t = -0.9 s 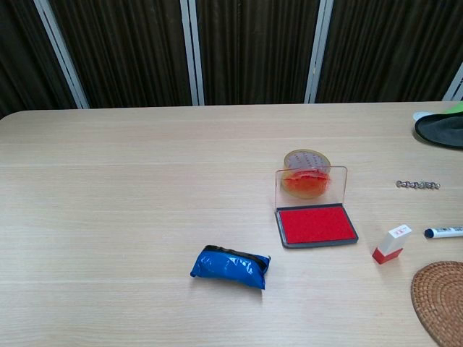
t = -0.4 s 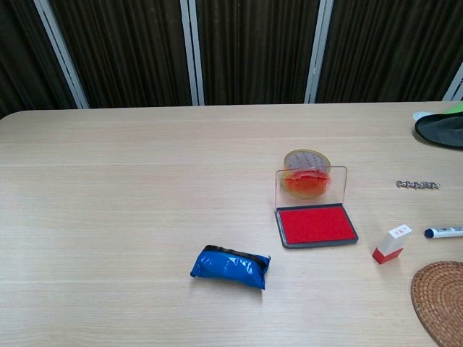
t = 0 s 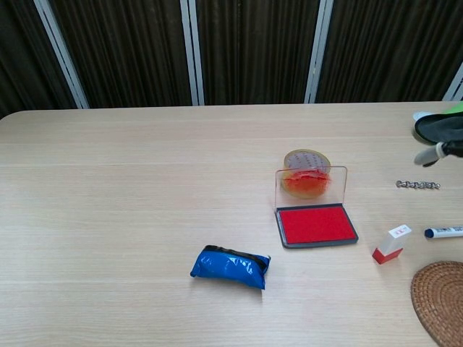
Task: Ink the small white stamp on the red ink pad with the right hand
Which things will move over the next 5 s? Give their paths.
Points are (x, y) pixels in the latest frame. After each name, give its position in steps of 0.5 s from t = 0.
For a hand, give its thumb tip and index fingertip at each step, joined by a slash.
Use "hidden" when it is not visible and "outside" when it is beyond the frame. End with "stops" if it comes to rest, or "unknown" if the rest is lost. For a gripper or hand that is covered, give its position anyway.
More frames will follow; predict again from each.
small white stamp with red base: (391, 244) (391, 244) (391, 244) (392, 245) (395, 247) (383, 215) (354, 192) (329, 209) (330, 217) (330, 219) (343, 194)
right robot hand: (462, 206)/(417, 160) (446, 249)/(390, 205) (417, 252)/(373, 224) (413, 250)/(383, 232) (408, 244)/(391, 234) (394, 211)/(381, 201) (363, 188)/(351, 178) (337, 205)/(326, 193) (337, 213)/(326, 201) (337, 216)/(326, 204) (350, 190)/(340, 179)

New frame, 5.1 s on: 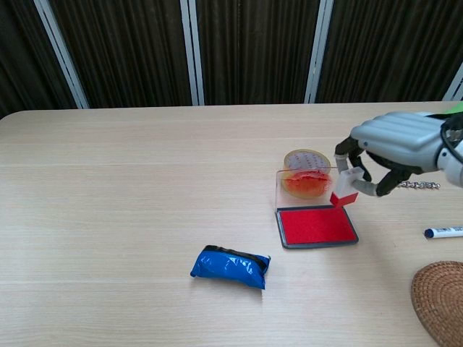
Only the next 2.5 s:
small white stamp with red base: (347, 187) (402, 180) (401, 206) (402, 209) (405, 211) (405, 215)
right robot hand: (354, 184)/(344, 173) (410, 176)/(402, 164) (409, 203)/(399, 192) (410, 205)/(402, 194) (415, 208)/(403, 196) (417, 215)/(402, 199)

